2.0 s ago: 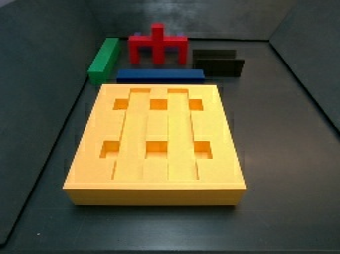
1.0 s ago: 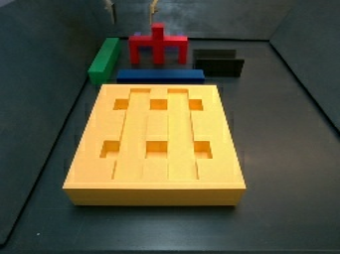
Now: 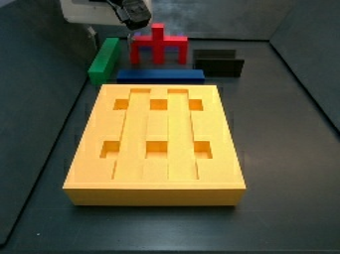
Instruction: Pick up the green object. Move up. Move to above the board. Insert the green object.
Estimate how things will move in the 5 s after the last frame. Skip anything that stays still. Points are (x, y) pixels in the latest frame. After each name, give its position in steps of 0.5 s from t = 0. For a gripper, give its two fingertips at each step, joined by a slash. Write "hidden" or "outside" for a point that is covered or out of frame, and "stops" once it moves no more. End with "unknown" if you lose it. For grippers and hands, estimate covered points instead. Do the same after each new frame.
green rectangular block: (105, 59) (104, 58) (106, 59) (106, 59) (106, 59) (106, 59) (106, 59) (108, 57) (110, 56) (111, 54) (110, 43)
robot gripper: (97, 51)/(131, 53) (95, 54)/(127, 56) (89, 50)/(122, 52) (88, 51)/(121, 54) (92, 54)/(124, 56) (93, 58)/(126, 60) (93, 60)/(126, 62) (98, 57)/(123, 59) (103, 55)/(120, 56) (104, 53)/(120, 54) (102, 41)/(119, 43)

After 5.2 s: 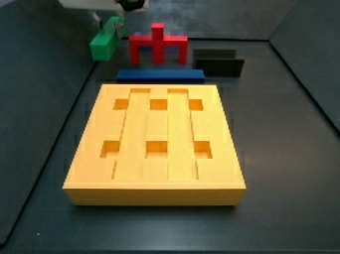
green rectangular block: (109, 37) (92, 1) hidden hidden hidden hidden hidden (132, 65) (132, 85) (132, 119) (130, 128)
robot gripper: (101, 34)/(118, 37) outside outside outside outside outside outside (116, 60)/(151, 64) (117, 79)/(150, 82) (117, 111)/(148, 113) (117, 119)/(147, 120)

